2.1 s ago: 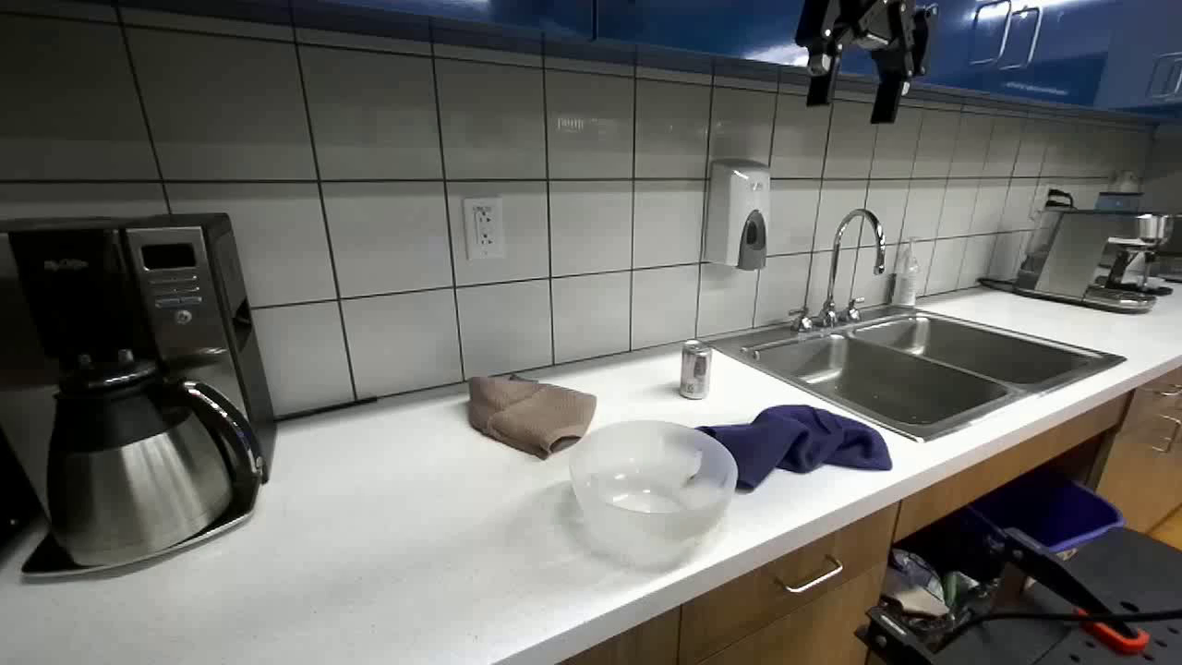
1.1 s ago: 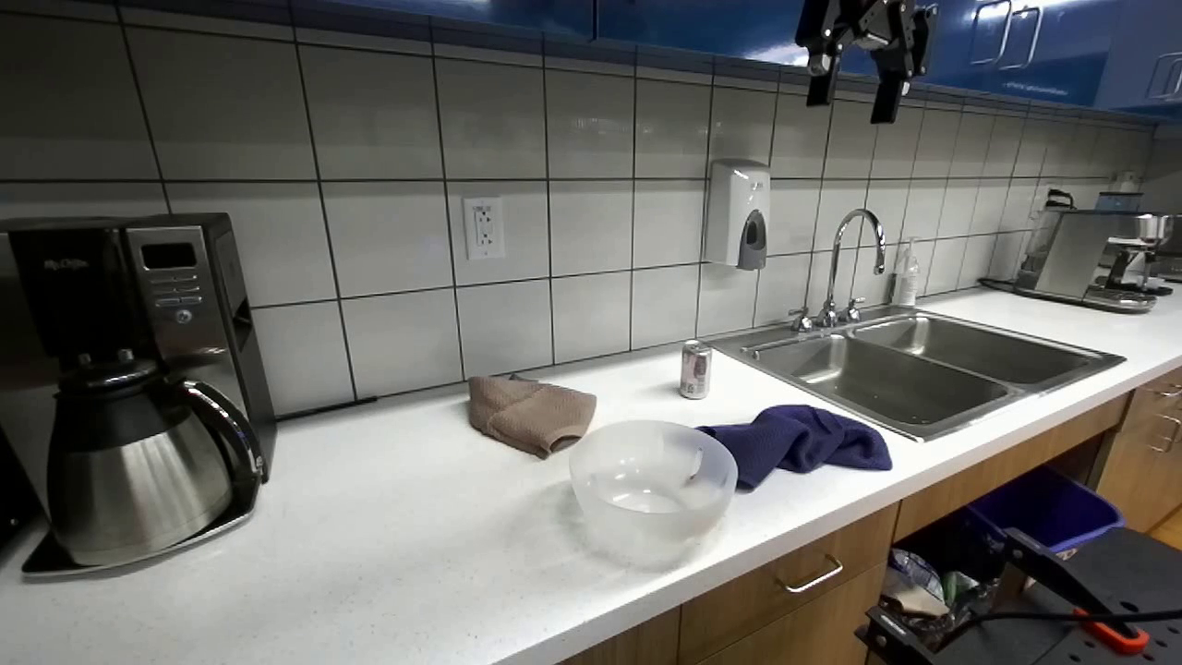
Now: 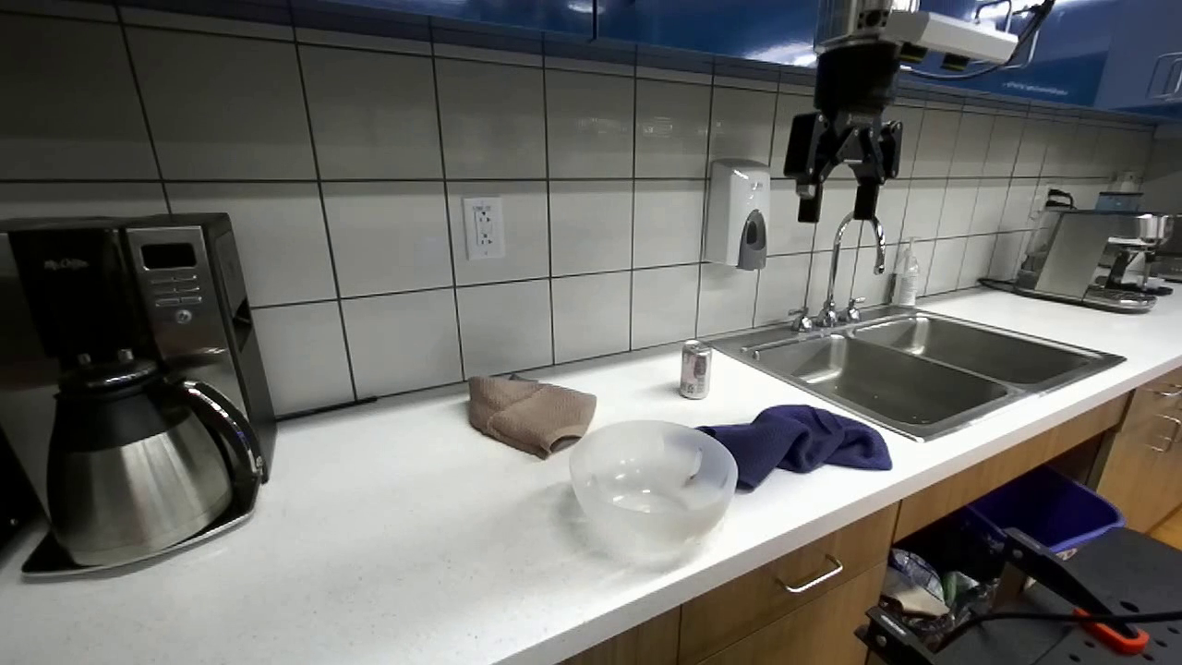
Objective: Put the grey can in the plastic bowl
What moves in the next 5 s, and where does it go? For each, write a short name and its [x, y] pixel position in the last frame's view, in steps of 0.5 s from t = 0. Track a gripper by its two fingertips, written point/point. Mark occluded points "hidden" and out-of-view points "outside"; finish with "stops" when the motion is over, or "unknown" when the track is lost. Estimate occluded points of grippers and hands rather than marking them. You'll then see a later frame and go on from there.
gripper: [860, 220]/[812, 223] [862, 273]/[814, 284] [840, 311]/[791, 324] [807, 325]/[761, 338] [769, 337]/[726, 349] [737, 337]/[696, 347] [732, 338]/[691, 347] [726, 348]/[685, 357] [721, 360]/[681, 369] [718, 364]/[681, 373] [712, 367]/[686, 374]

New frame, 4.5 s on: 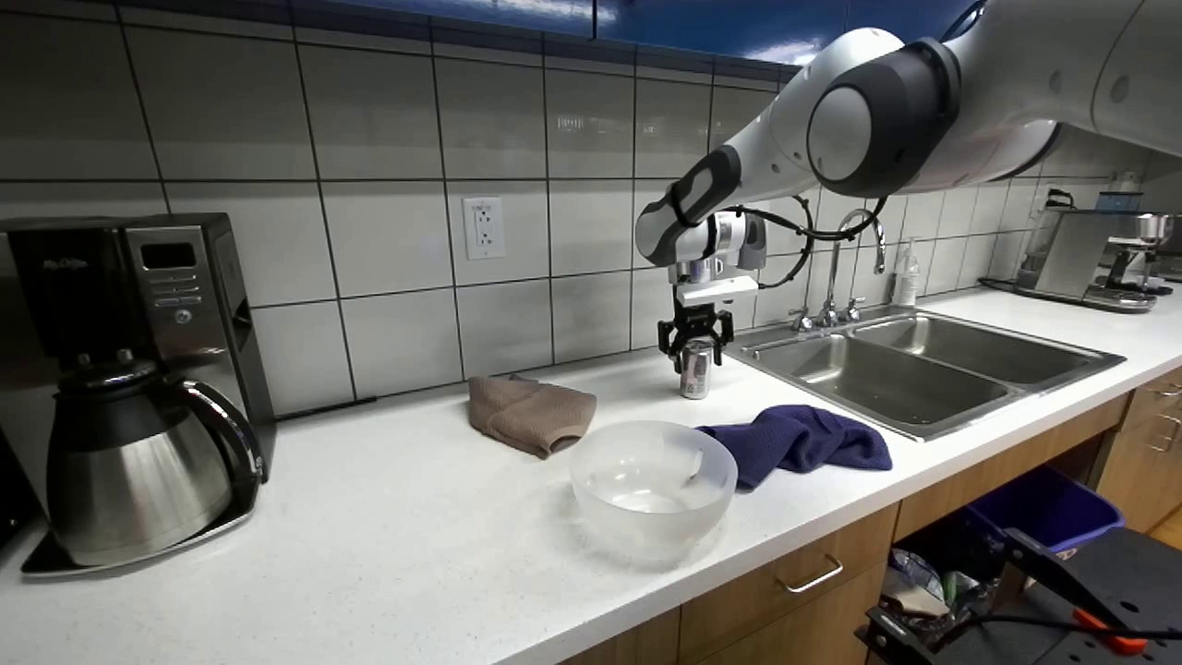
grey soda can: [694, 371] [688, 354] [684, 337] [690, 317] [705, 336] [725, 348] [759, 355] [759, 358] [723, 381] [684, 405] [659, 443]
gripper: [718, 365]/[681, 373] [712, 367]/[685, 373] [699, 334]/[672, 338] [708, 320]/[679, 322] [723, 339]/[693, 342] [742, 349]/[711, 352] [777, 355]/[744, 360] [778, 356]/[744, 363] [735, 359]/[703, 367] [699, 397]/[670, 411] [671, 434]/[647, 454]

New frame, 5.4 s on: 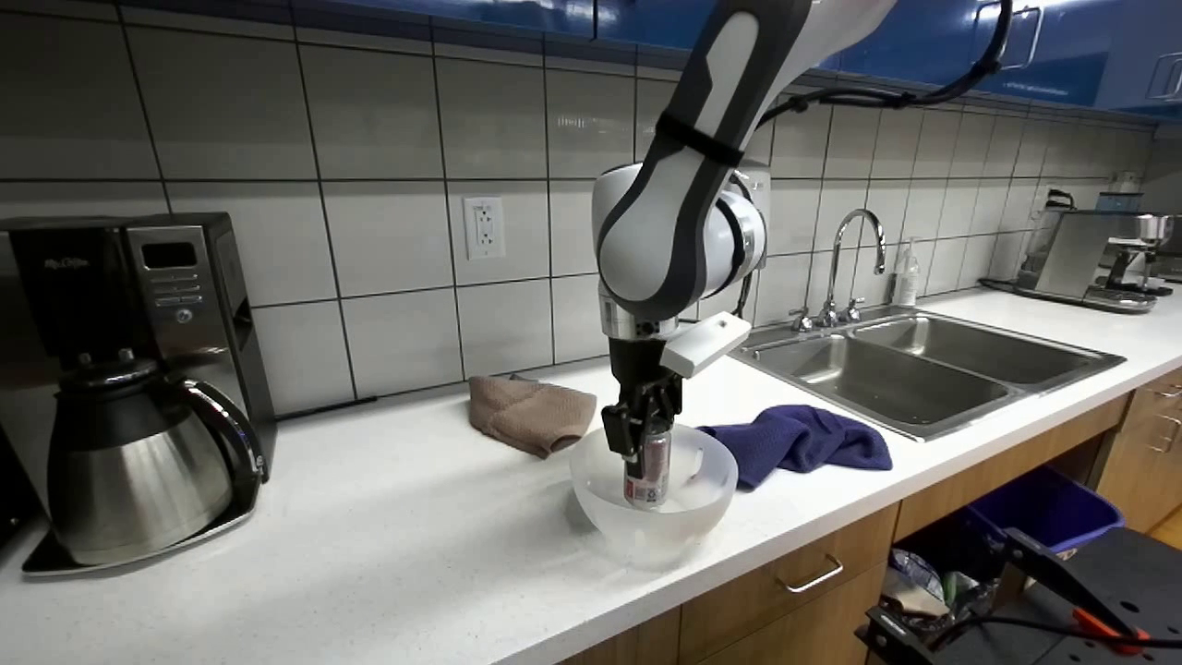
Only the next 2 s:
gripper: [659, 451]/[638, 474] [661, 445]/[636, 472] [667, 432]/[636, 467] [673, 400]/[640, 432] [716, 351]/[675, 381]

